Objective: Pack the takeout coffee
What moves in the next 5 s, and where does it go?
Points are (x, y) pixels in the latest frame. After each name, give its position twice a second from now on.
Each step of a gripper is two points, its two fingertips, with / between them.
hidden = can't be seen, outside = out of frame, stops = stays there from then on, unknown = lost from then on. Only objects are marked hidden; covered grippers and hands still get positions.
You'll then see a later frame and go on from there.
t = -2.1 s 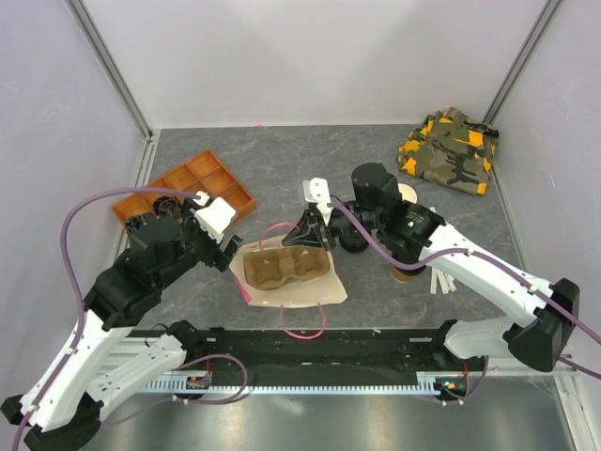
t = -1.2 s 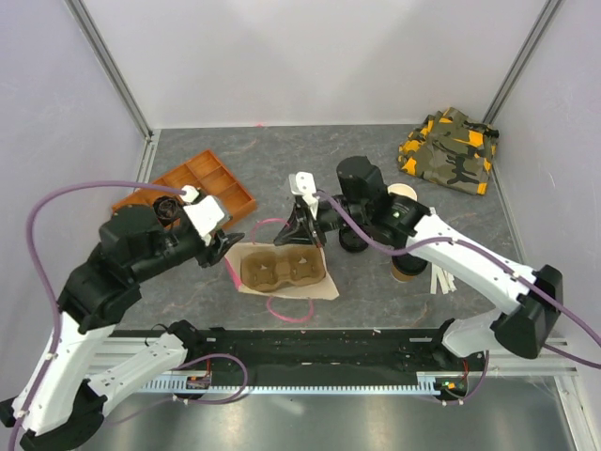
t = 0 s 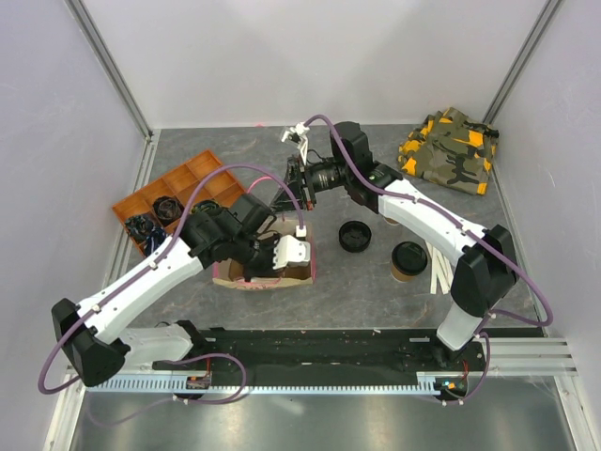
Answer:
paper bag with pink handles: (265, 255) (265, 249) (268, 245) (270, 240) (268, 239) (265, 243) (266, 244) (268, 243) (268, 245) (268, 247) (275, 253)
brown pulp cup carrier: (273, 264) (269, 257) (268, 252) (269, 250) (269, 248) (271, 251) (270, 248) (268, 243) (268, 243) (268, 244) (274, 251)
robot's left gripper: (278, 276)/(278, 276) (273, 250)/(273, 250) (276, 245)/(276, 245) (275, 237)/(275, 237) (277, 229)/(277, 229) (280, 229)/(280, 229) (276, 239)/(276, 239) (278, 236)/(278, 236) (285, 242)/(285, 242) (283, 243)/(283, 243) (281, 252)/(281, 252)

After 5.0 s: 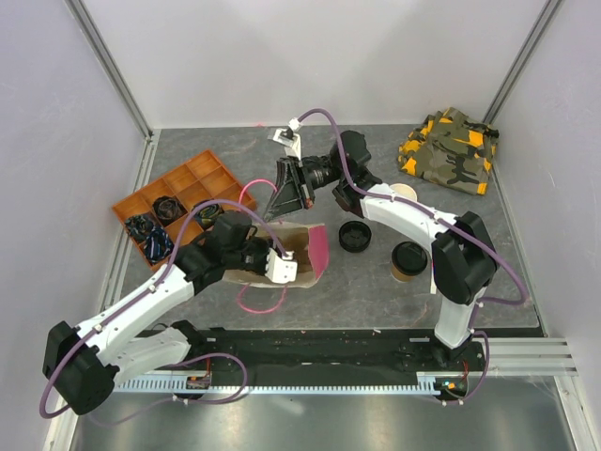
paper bag with pink handles: (275, 254) (284, 257) (282, 253) (279, 249) (272, 251) (269, 268) (270, 263) (270, 266) (272, 266) (277, 267) (278, 267)
brown pulp cup carrier: (274, 252) (280, 263) (280, 261) (278, 258) (274, 264) (272, 277) (274, 275) (274, 279) (276, 281) (280, 284) (281, 284)
robot's left gripper: (281, 252)/(281, 252) (275, 260)/(275, 260) (267, 266)/(267, 266) (270, 268)/(270, 268) (266, 268)/(266, 268) (264, 275)/(264, 275) (259, 290)/(259, 290) (259, 289)/(259, 289) (257, 283)/(257, 283) (269, 266)/(269, 266) (257, 291)/(257, 291)
robot's right gripper: (263, 219)/(263, 219) (262, 209)/(262, 209) (262, 212)/(262, 212) (261, 196)/(261, 196) (255, 191)/(255, 191) (265, 209)/(265, 209) (272, 213)/(272, 213) stops

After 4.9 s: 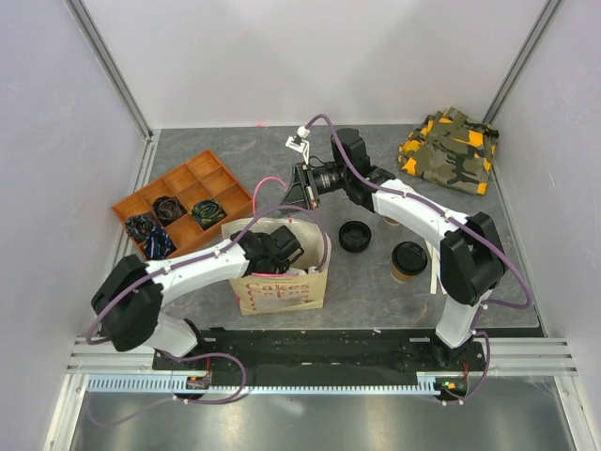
paper bag with pink handles: (278, 267) (278, 266) (281, 265) (284, 264) (283, 259) (277, 245) (274, 240) (272, 237) (271, 237) (270, 239) (272, 244)
brown pulp cup carrier: (281, 284) (282, 283) (284, 282) (286, 281) (286, 274) (279, 255) (276, 249) (274, 245) (273, 244) (273, 246) (275, 249)
robot's left gripper: (261, 285)/(261, 285) (255, 291)/(255, 291) (263, 276)/(263, 276) (266, 273)/(266, 273) (269, 249)/(269, 259) (272, 227)/(273, 251) (270, 231)/(270, 253) (272, 222)/(273, 244) (267, 176)/(276, 203) (257, 158)/(273, 187) (252, 154)/(269, 182)

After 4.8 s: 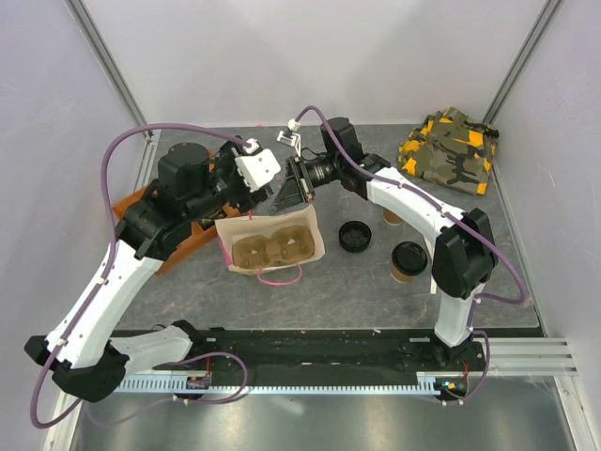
paper bag with pink handles: (270, 241) (275, 248) (283, 257) (290, 267) (284, 262) (280, 243) (277, 231) (276, 225) stops
brown pulp cup carrier: (273, 248) (277, 250) (280, 256) (281, 262) (279, 258) (282, 249) hidden hidden hidden hidden hidden
robot's left gripper: (252, 155)/(269, 183) (252, 155)/(270, 183) (244, 155)/(267, 183) (229, 167)/(256, 191) (226, 170)/(254, 194) (225, 177)/(253, 198) (222, 179)/(250, 198) (208, 167)/(238, 181) (217, 145)/(246, 166) (236, 158)/(259, 182) (238, 163)/(260, 185)
robot's right gripper: (271, 211)/(271, 211) (275, 216)/(275, 216) (280, 222)/(280, 222) (290, 255)/(290, 255) (282, 236)/(282, 236) (280, 216)/(281, 216) (273, 190)/(276, 187) (278, 169)/(288, 163) (349, 183)/(367, 164) (405, 276)/(426, 252) (404, 266)/(424, 244)

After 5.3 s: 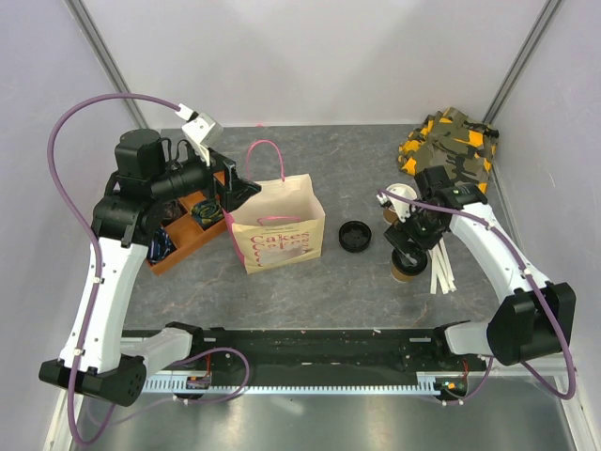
coffee cup with black lid: (408, 261) (408, 261) (408, 261) (408, 262) (409, 262) (409, 263) (407, 260) (397, 217) (380, 172) (341, 162) (306, 176)
robot's left gripper: (237, 163)/(260, 185) (238, 164)/(261, 184) (239, 164)/(262, 182) (234, 167)/(259, 181) (232, 169)/(257, 180) (228, 172)/(253, 180) (218, 175)/(244, 180) (214, 190)/(236, 192) (213, 206)/(235, 207) (222, 204)/(234, 204) (239, 213)/(239, 213)
robot's right gripper: (405, 263)/(424, 241) (403, 267)/(421, 245) (403, 265)/(419, 244) (403, 266)/(419, 246) (406, 265)/(420, 247) (405, 267)/(419, 249) (404, 265)/(418, 247) (399, 225)/(415, 206) (386, 175)/(404, 156) (354, 162)/(369, 139) (322, 176)/(332, 150)

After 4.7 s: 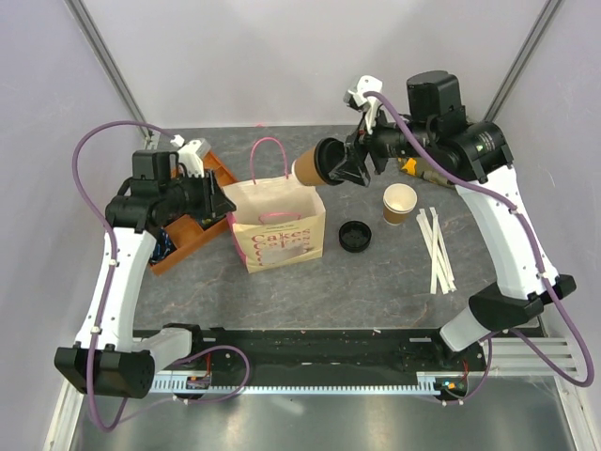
paper bag with pink handles: (277, 224) (281, 225) (277, 225) (276, 228) (278, 233) (267, 235) stops
brown pulp cup carrier: hidden hidden hidden hidden (285, 241) (270, 243) (261, 246) stops
coffee cup with black lid: (319, 163) (295, 186) (292, 206) (293, 197) (290, 189) (294, 200) (294, 206) (290, 205) (286, 207) stops
robot's left gripper: (230, 206)/(235, 207) (245, 218)/(245, 218) (245, 233)/(248, 235) (222, 168)/(240, 176) (246, 168)/(247, 169) (252, 181)/(252, 181) (256, 195)/(256, 195) (248, 191)/(248, 191) (240, 197)/(250, 199) (243, 196)/(249, 197) (239, 195)/(239, 195)
robot's right gripper: (332, 171)/(344, 146) (309, 193)/(316, 164) (304, 214)/(310, 186) (308, 210)/(316, 182) (301, 195)/(311, 167) (302, 204)/(312, 177) (305, 216)/(314, 190) (299, 211)/(307, 186) (294, 212)/(302, 187) stops

